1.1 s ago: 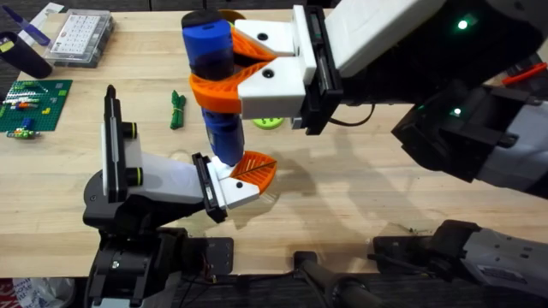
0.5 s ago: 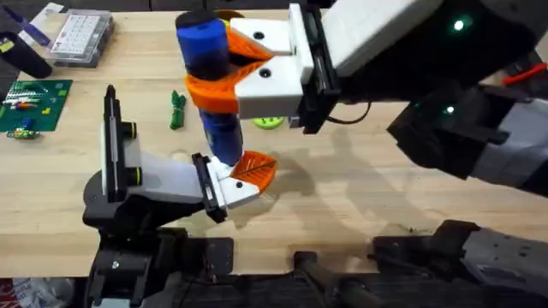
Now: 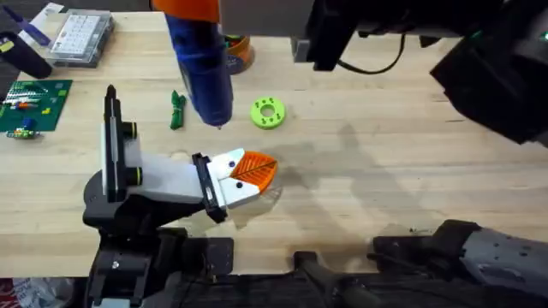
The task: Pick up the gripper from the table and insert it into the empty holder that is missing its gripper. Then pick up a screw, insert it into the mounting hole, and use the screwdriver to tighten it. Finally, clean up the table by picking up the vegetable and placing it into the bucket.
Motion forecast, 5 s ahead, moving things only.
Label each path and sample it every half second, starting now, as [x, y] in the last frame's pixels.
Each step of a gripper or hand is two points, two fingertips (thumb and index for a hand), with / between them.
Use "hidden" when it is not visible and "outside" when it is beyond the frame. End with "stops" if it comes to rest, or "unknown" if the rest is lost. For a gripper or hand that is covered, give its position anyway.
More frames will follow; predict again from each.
blue electric screwdriver: [197, 43] [238, 41] [279, 39] [300, 32] hidden hidden hidden hidden hidden hidden [325, 68]
robot's right gripper: outside [197, 13]/[198, 9] [251, 10]/[252, 7] [284, 22]/[285, 20] [296, 45]/[297, 44] [303, 59]/[303, 58] [302, 68]/[302, 67] [301, 79]/[306, 43] [297, 84]/[305, 48] [297, 74]/[314, 36] [307, 53]/[345, 14]

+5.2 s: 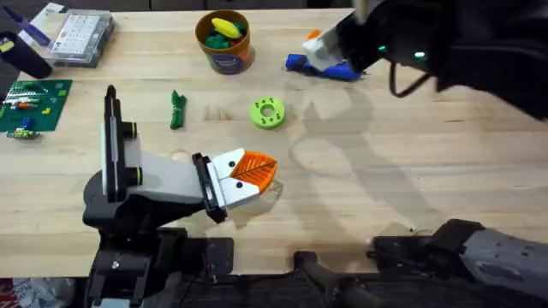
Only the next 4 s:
blue electric screwdriver: [325, 68] [325, 68] [325, 68] [325, 68] [325, 68] [325, 68] [328, 70] [331, 103] [332, 145]
human hand: outside outside outside outside outside [332, 74]/[312, 44] [329, 77]/[320, 52] [336, 111]/[328, 90] [348, 155]/[330, 133]
robot's right gripper: [316, 37]/[365, 4] [329, 25]/[385, 3] stops

